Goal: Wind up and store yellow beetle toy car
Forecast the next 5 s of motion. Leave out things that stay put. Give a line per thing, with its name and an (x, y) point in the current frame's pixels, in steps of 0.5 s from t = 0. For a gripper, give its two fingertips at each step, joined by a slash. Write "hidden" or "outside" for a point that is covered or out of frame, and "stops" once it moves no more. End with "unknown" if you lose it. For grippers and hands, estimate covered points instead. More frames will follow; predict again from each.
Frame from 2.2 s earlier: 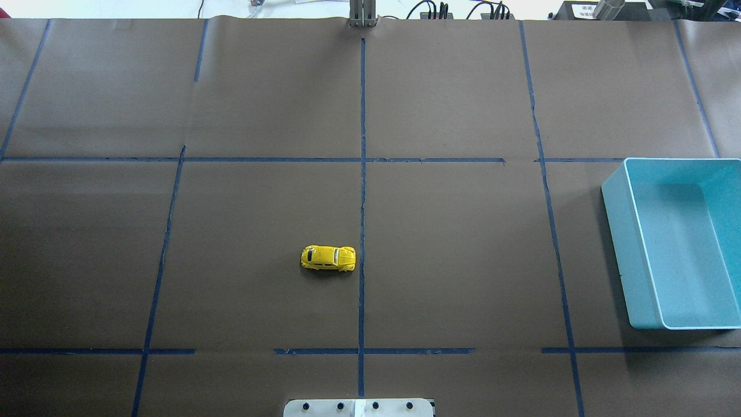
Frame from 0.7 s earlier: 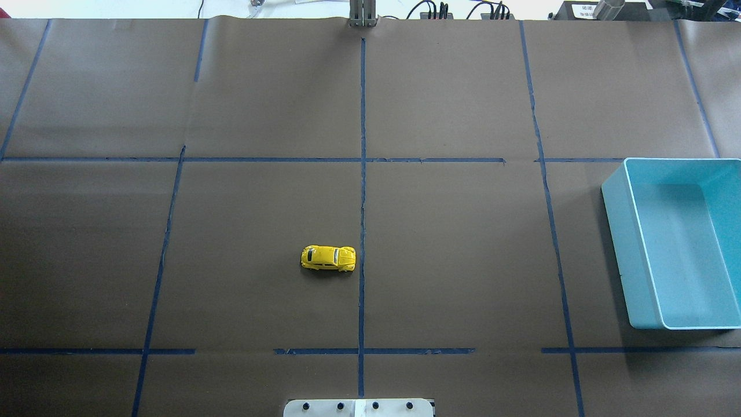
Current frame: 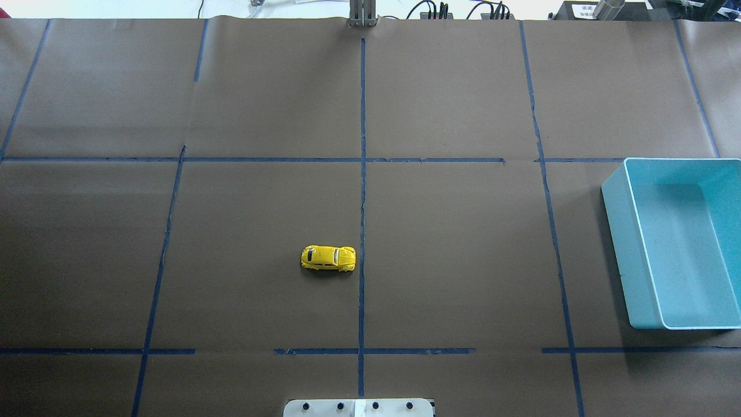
robot's left gripper: outside outside outside/(0, 144) (58, 120)/(92, 155) (172, 160)/(192, 204) (257, 215)/(263, 264) (299, 230)/(298, 278) (327, 227)/(322, 272) (336, 239)/(332, 283) (339, 241)/(335, 284) (341, 238)/(337, 280)

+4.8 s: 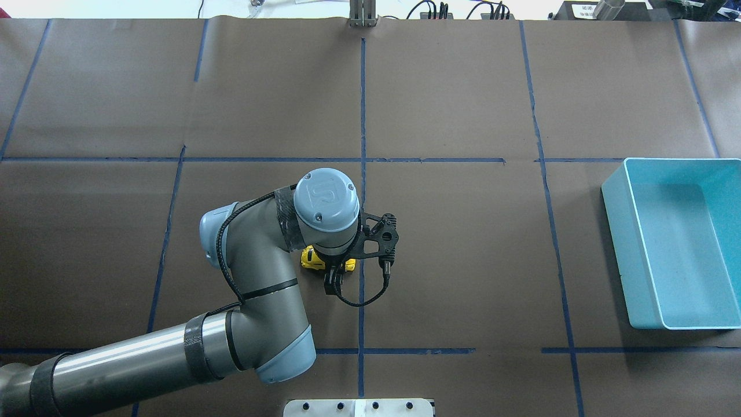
yellow beetle toy car: (328, 258) (328, 258) (329, 258) (328, 250) (326, 242) (333, 233) (336, 225) (328, 224) (315, 226) (329, 226) (359, 224)
robot's left gripper: (340, 239)/(336, 282) (343, 237)/(339, 279) (343, 239)/(340, 278) (342, 244)/(339, 273) (340, 233)/(339, 256) (346, 220)/(344, 243) (351, 214)/(349, 237) (344, 212)/(343, 234) (329, 214)/(328, 236) (301, 213)/(299, 235) (273, 208)/(271, 233)

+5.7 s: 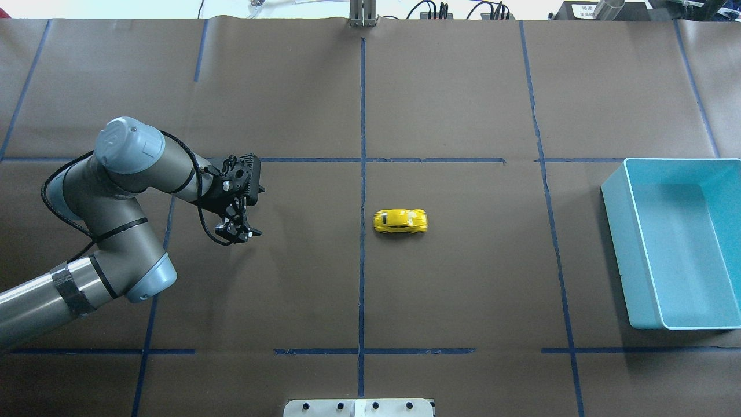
yellow beetle toy car: (399, 221) (488, 221) (577, 220) stops
robot's left gripper: (261, 192)/(257, 231) (236, 166)/(236, 205) (194, 148)/(200, 188) (99, 134)/(115, 171) (23, 120)/(48, 150) outside outside outside outside outside outside
robot's right gripper: outside outside outside outside outside outside outside outside (652, 197)/(676, 164) (603, 228)/(613, 188) (587, 239)/(591, 198)

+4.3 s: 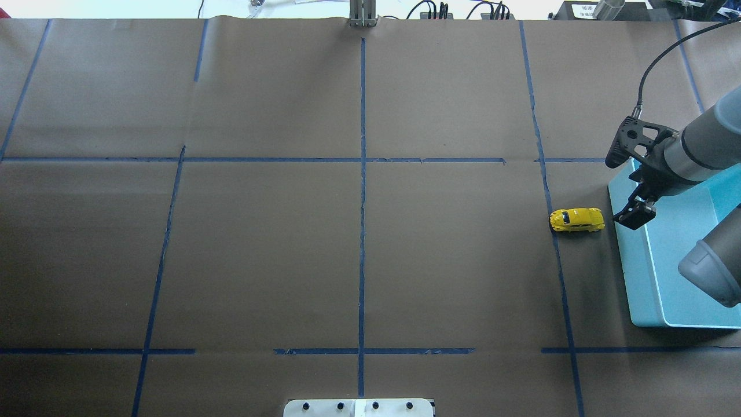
yellow beetle toy car: (577, 220) (577, 220) (577, 220) (577, 220) (577, 220) (577, 214) (577, 206) (590, 197) (631, 199) (684, 224) (697, 238)
robot's right gripper: (614, 220)/(629, 182) (589, 238)/(594, 197) (587, 239)/(589, 198) (581, 237)/(583, 197) (573, 233)/(575, 195) (572, 230)/(573, 205) (568, 227)/(569, 207) (579, 213)/(580, 192) (627, 211)/(626, 188) (690, 235)/(685, 212) (702, 249)/(695, 227)

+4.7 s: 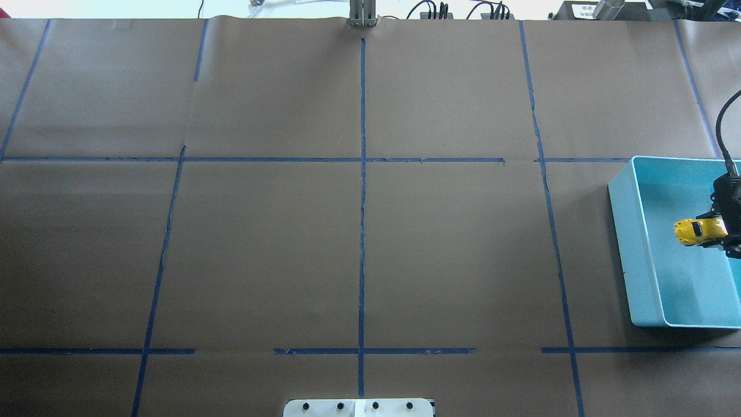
yellow beetle toy car: (702, 232) (694, 241) (686, 248) (678, 248) stops
robot's right gripper: (700, 244)/(694, 220) (700, 253)/(693, 232) (686, 260)/(679, 239) (678, 259)/(671, 238) (679, 263)/(668, 234) (691, 257)/(677, 214) outside outside outside outside outside

